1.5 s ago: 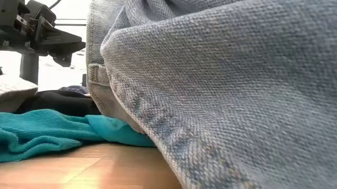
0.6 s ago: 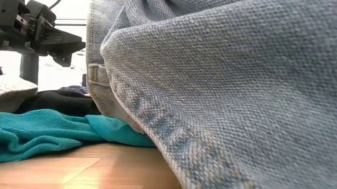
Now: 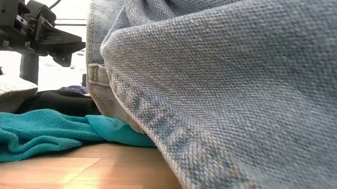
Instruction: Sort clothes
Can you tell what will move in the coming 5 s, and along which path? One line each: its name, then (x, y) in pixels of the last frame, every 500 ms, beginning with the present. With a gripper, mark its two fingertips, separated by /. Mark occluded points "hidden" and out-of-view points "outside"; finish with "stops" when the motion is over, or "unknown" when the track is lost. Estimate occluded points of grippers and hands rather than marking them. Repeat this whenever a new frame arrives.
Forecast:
robot's left gripper: (85, 45)/(80, 40) (85, 45)/(80, 40) (85, 45)/(80, 41) (85, 45)/(80, 40) (85, 45)/(80, 41) (85, 45)/(80, 40) (85, 45)/(80, 40) (85, 45)/(80, 40) (85, 43)/(81, 38) (83, 34)/(78, 28) (86, 42)/(82, 36)

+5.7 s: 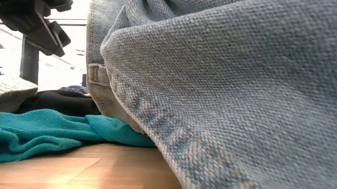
beige garment: (11, 94) (11, 94) (10, 96) (10, 92) (24, 66) (43, 41) hidden hidden hidden hidden hidden
black garment: (60, 104) (60, 104) (60, 104) (58, 102) (59, 97) (59, 88) (55, 96) (54, 100) stops
robot's left gripper: (60, 55)/(52, 48) (17, 73)/(2, 65) outside outside (19, 30)/(19, 30) outside outside outside outside (189, 19)/(189, 19) (188, 47)/(190, 44)

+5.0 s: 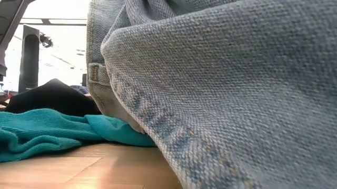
pink garment: (95, 101) (95, 101) (95, 101) (95, 101) (95, 101) (95, 101) (95, 101) hidden hidden (94, 87) hidden
robot's left gripper: (188, 47)/(190, 44) (176, 32)/(178, 27) (139, 5)/outside (105, 5)/outside (94, 44)/(90, 37) (105, 66)/(99, 62) (112, 88)/(106, 87) (117, 105)/(112, 105) (118, 107)/(117, 107) (112, 90)/(112, 90) (123, 36)/(123, 36)

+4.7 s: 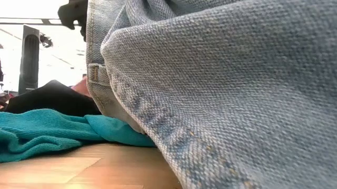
robot's left gripper: (116, 70)/(116, 70) (131, 10)/(131, 10) outside outside outside (200, 33)/(200, 33) (194, 40)/(198, 37) (181, 0)/outside outside outside (73, 40)/(69, 35)

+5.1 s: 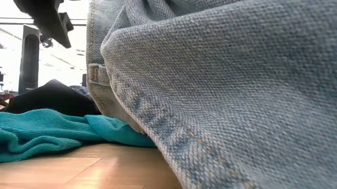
black garment: (54, 100) (54, 100) (54, 103) (54, 103) (53, 94) (56, 69) hidden hidden hidden hidden hidden
robot's left gripper: (69, 50)/(65, 46) (57, 75)/(52, 69) (41, 117)/(36, 114) (27, 118)/(26, 118) (40, 84)/(40, 84) outside outside outside (183, 13)/(183, 13) (186, 41)/(186, 41) (181, 40)/(184, 37)

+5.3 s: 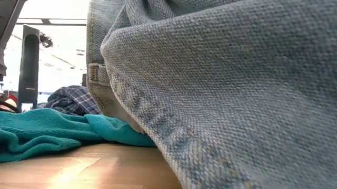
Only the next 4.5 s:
robot's left gripper: (181, 39)/(185, 34) (163, 25)/(165, 18) (135, 8)/(135, 1) (107, 27)/(106, 19) (101, 39)/(98, 33) (100, 40)/(98, 34) (99, 71)/(96, 67) (95, 75)/(91, 71) (95, 70)/(90, 65) (86, 69)/(79, 63)
robot's right gripper: (255, 79)/(257, 78) (255, 79)/(257, 78) (255, 79)/(257, 78) (255, 79)/(257, 78) (255, 79)/(257, 78) (255, 79)/(257, 78) (253, 72)/(254, 74) (252, 46)/(250, 50) (228, 41)/(227, 44) (230, 59)/(230, 62)

